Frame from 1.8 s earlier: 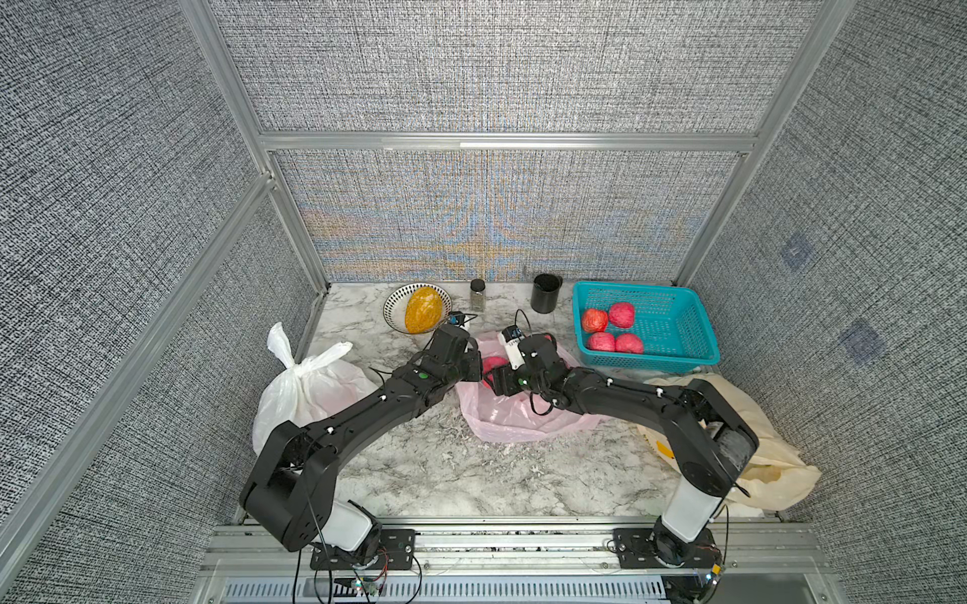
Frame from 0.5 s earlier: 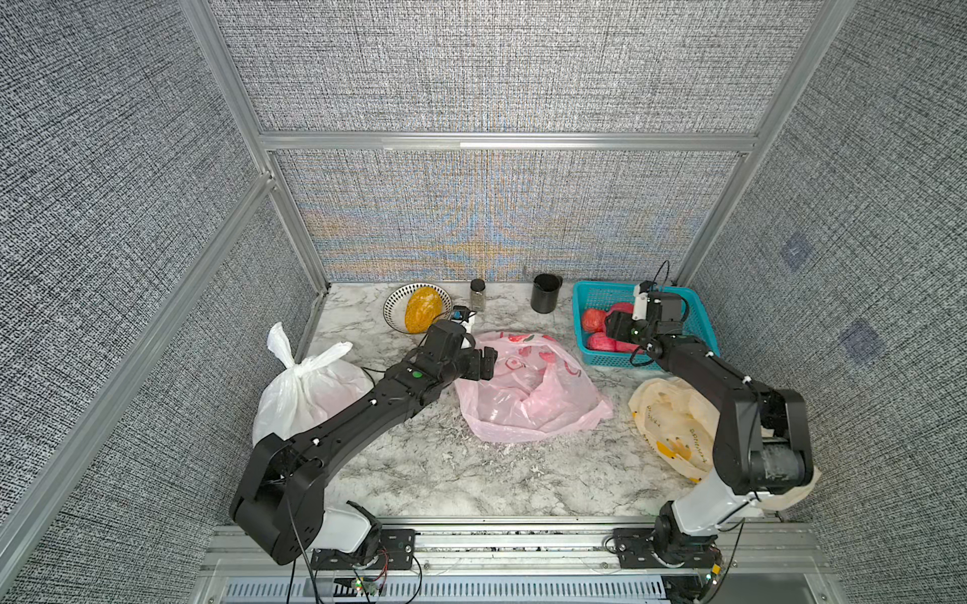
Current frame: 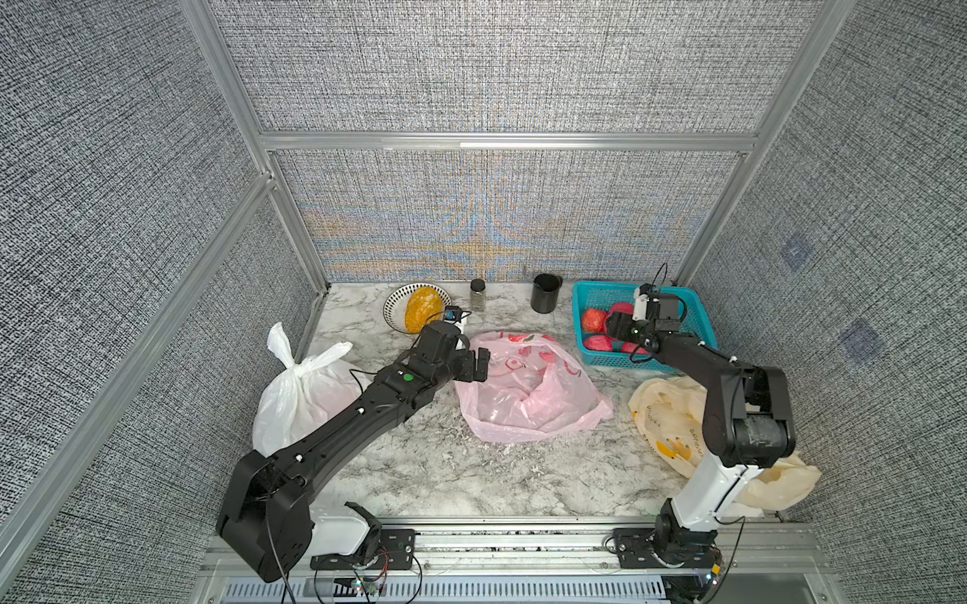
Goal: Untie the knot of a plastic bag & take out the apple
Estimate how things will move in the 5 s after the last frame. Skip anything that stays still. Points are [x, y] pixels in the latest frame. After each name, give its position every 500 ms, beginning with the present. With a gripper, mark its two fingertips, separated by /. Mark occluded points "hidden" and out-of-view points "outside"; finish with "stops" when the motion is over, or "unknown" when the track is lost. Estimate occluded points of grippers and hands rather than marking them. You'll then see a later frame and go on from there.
pink plastic bag: [527, 390] [527, 390] [526, 390] [524, 390] [524, 390] [523, 390] [522, 391] [462, 396] [432, 412] [446, 418] [450, 416]
white plastic bag: [311, 403] [311, 403] [311, 403] [312, 404] [316, 405] [327, 398] [347, 385] [358, 351] [383, 335] [386, 321] [394, 316]
robot's left gripper: [450, 349]/[488, 355] [405, 352]/[447, 350] [334, 360]/[379, 346] [273, 387]/[316, 364] [260, 400]/[300, 378] [300, 393]/[302, 392] [320, 374]/[321, 374] [324, 333]/[325, 332] [353, 313]/[354, 312] [339, 285]/[340, 285] [345, 285]/[346, 285]
robot's right gripper: [608, 321]/[633, 326] [603, 316]/[634, 322] [553, 319]/[582, 316] [533, 345]/[560, 338] [535, 353]/[562, 345] [535, 355]/[562, 347] [523, 379]/[548, 373] [459, 394]/[480, 385] [423, 391]/[441, 378] [428, 393]/[441, 379] [439, 385]/[450, 370]

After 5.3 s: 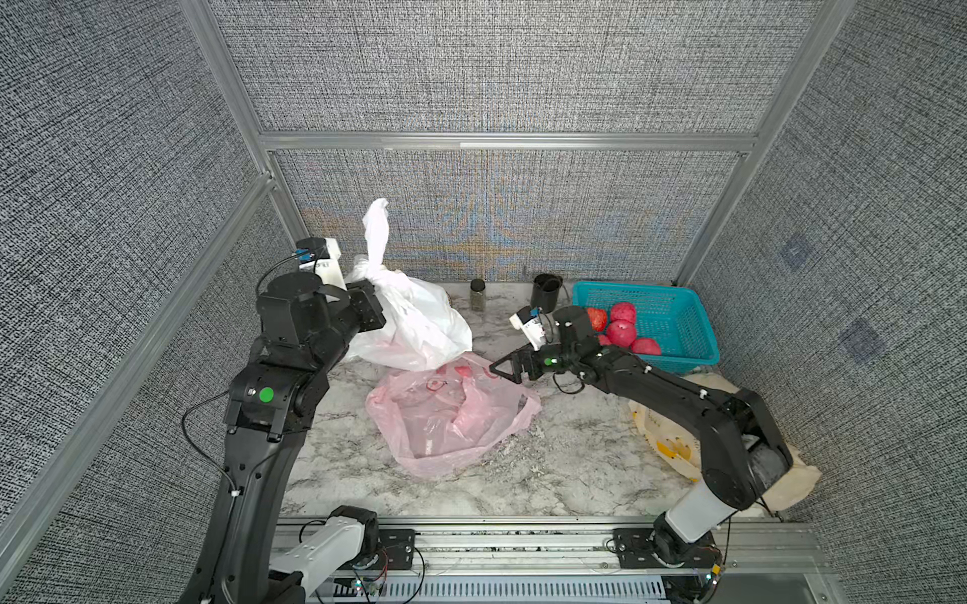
pink plastic bag: [450, 414] [454, 414] [449, 420] [434, 434] [425, 441] [421, 440] [417, 438] [416, 437] [377, 417] [335, 398] [328, 394]
white plastic bag: [405, 316] [503, 331] [529, 347] [511, 355] [516, 368] [523, 373] stops
robot's left gripper: [375, 282]/[376, 282] [495, 293]/[495, 293] [526, 328]/[526, 328] [456, 343]/[457, 343] [514, 340]/[515, 340] [485, 339]/[523, 344] [478, 381]/[497, 383] [455, 445]/[473, 442] [414, 419]/[429, 409] [362, 397]/[377, 383] [340, 372]/[364, 352]
robot's right gripper: [491, 367]/[509, 357] [569, 338]/[599, 337] [585, 343]/[617, 346] [581, 345]/[612, 348] [571, 345]/[601, 346] [569, 345]/[598, 346] [565, 346]/[593, 346] [567, 343]/[596, 342] [574, 342]/[604, 341] stops

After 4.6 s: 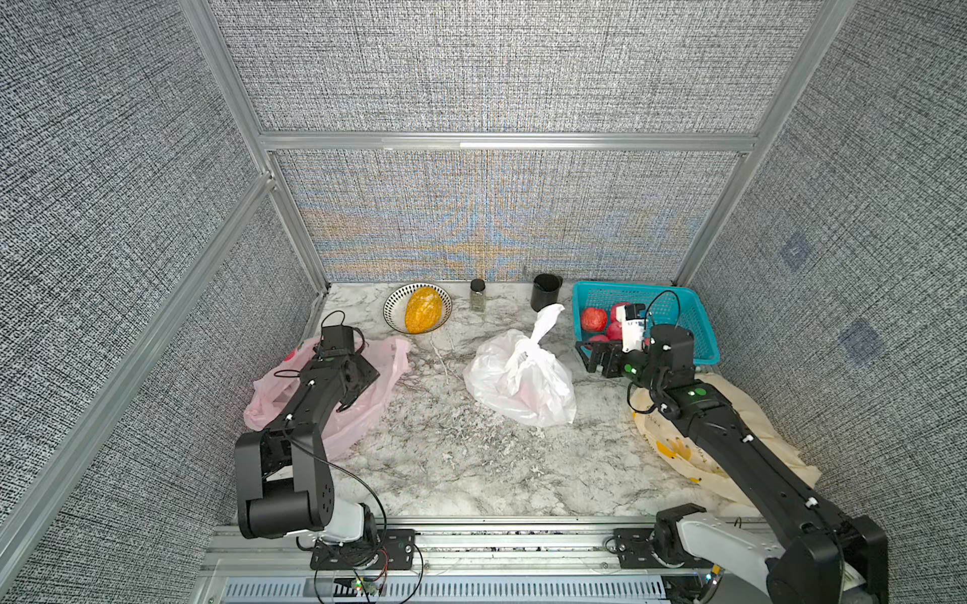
robot's left gripper: [354, 390]/[369, 375] [344, 368]/[368, 348] [420, 321]/[447, 317] [501, 327]/[526, 336] [514, 349]/[536, 364] [516, 353]/[529, 363] [520, 353]/[521, 354] [522, 353]/[523, 353] [516, 349]/[517, 349] [495, 350]/[495, 350] [505, 342]/[505, 342]
robot's right gripper: [577, 344]/[608, 343] [573, 342]/[603, 341] [539, 354]/[561, 345] [537, 358]/[550, 351] [537, 362]/[549, 356] [538, 365]/[549, 358] [544, 364]/[561, 353] [536, 367]/[548, 356] [546, 365]/[547, 365] [555, 398]/[556, 397] [532, 365]/[550, 348]

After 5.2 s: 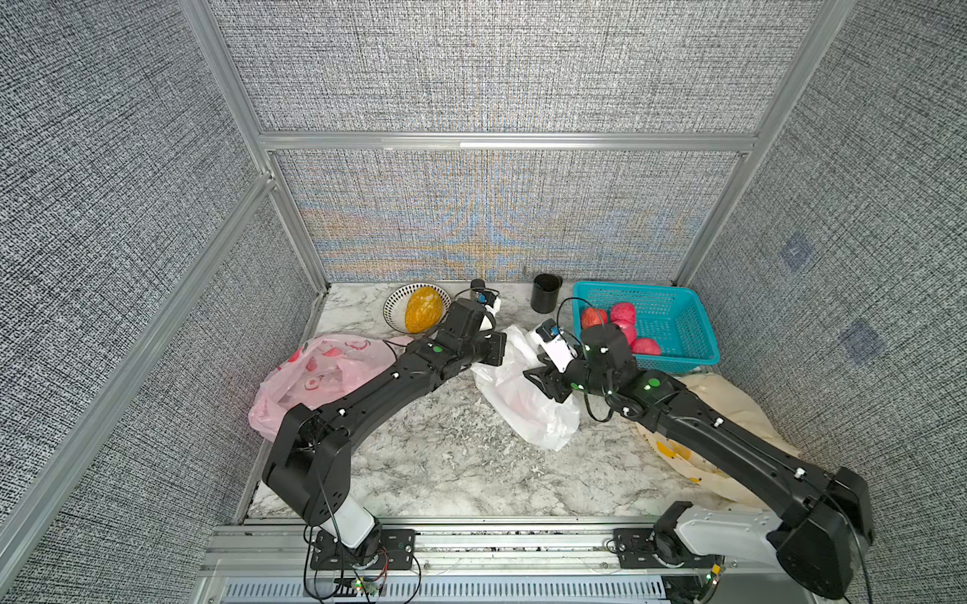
robot's left gripper: [504, 342]/[505, 343] [504, 344]/[504, 345] [496, 344]/[496, 344] [500, 339]/[500, 339] [503, 339]/[505, 339] [504, 341]/[508, 341] [505, 341]/[514, 342] [488, 350]/[513, 353] [492, 376]/[515, 380] [499, 350]/[522, 354] [488, 329]/[506, 329]
robot's right gripper: [525, 372]/[538, 358] [538, 382]/[541, 380] [554, 398]/[555, 397] [553, 424]/[553, 424] [547, 380]/[572, 366] [546, 358]/[568, 349] [543, 369]/[557, 363] [540, 363]/[540, 362] [536, 359]/[536, 359] [533, 365]/[533, 365] [528, 381]/[528, 381]

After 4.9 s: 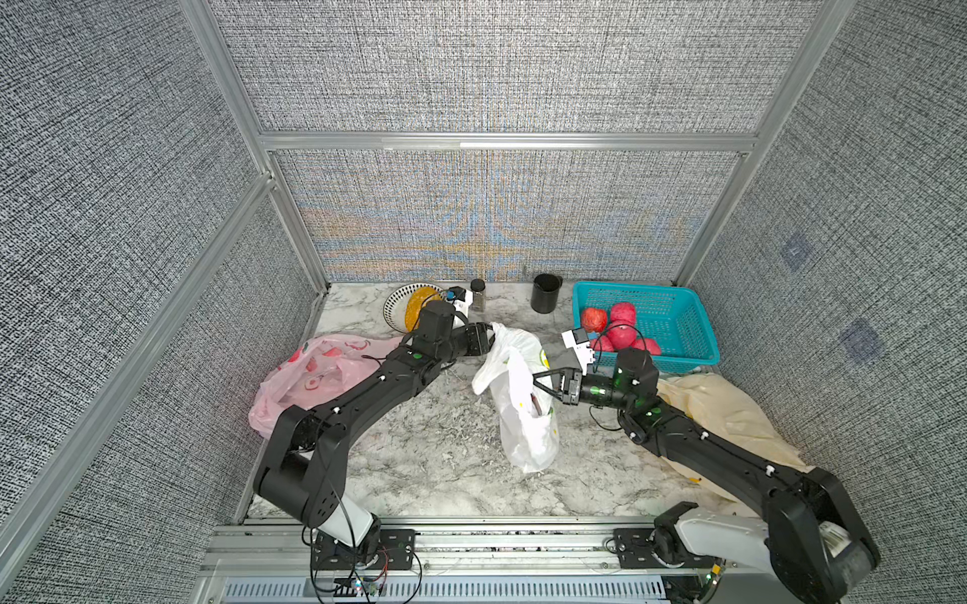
robot's left gripper: [484, 331]/[499, 331] [455, 336]/[486, 335] [474, 364]/[502, 368] [468, 381]/[497, 379] [476, 401]/[505, 397] [500, 383]/[528, 380] [495, 385]/[521, 382] [484, 386]/[510, 383] [502, 390]/[512, 390] [488, 390]/[488, 390] [477, 390]/[483, 390]
robot's right gripper: [529, 378]/[530, 378] [526, 375]/[526, 375] [526, 370]/[526, 370] [527, 372]/[527, 372] [526, 373]/[526, 373] [527, 373]/[528, 373] [532, 380]/[532, 380] [532, 378]/[532, 378] [532, 381]/[532, 381] [549, 386]/[549, 386] [558, 393]/[559, 393]

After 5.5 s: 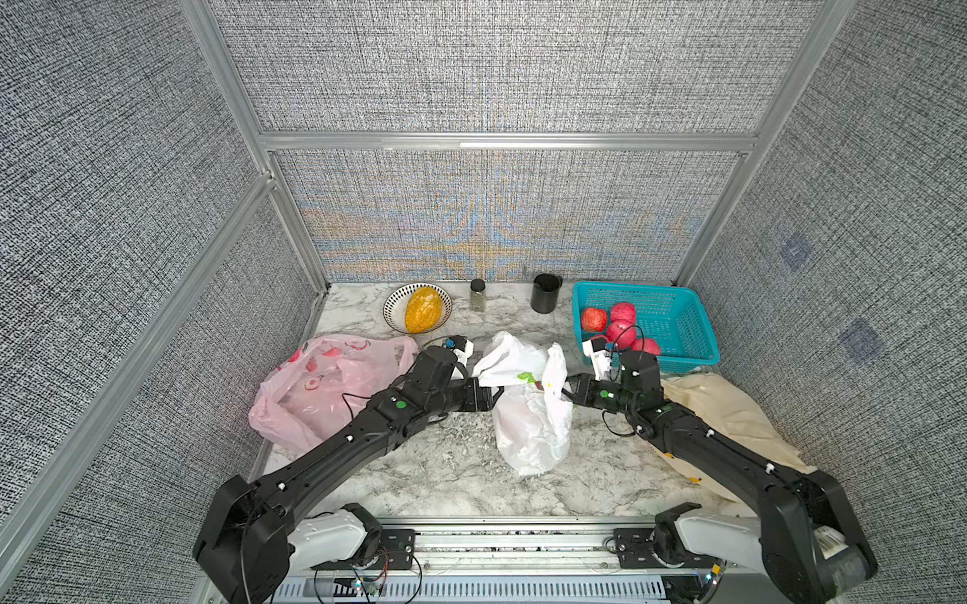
white plastic bag: [529, 403] [530, 402] [532, 400] [532, 401] [528, 401] [527, 402] [524, 405] [518, 406] [504, 411] stops
red apple: [536, 391] hidden hidden hidden hidden hidden hidden [539, 390] hidden [516, 388] [509, 388]
robot's left gripper: [475, 388]/[502, 388] [512, 349]/[537, 349] [519, 347]/[543, 348] [517, 355]/[544, 359] [499, 376]/[532, 384] [509, 375]/[542, 384] [494, 372]/[506, 373] [454, 383]/[454, 383] [431, 402]/[432, 402] [425, 382]/[451, 379] [459, 361]/[490, 371]
robot's right gripper: [555, 382]/[555, 382] [539, 380]/[556, 378] [539, 364]/[566, 352] [547, 352]/[548, 351] [547, 354]/[548, 354] [545, 353]/[545, 353] [549, 364]/[550, 364] [571, 364]/[571, 364] [562, 372]/[563, 372] [548, 364]/[561, 365] [549, 361]/[570, 359]

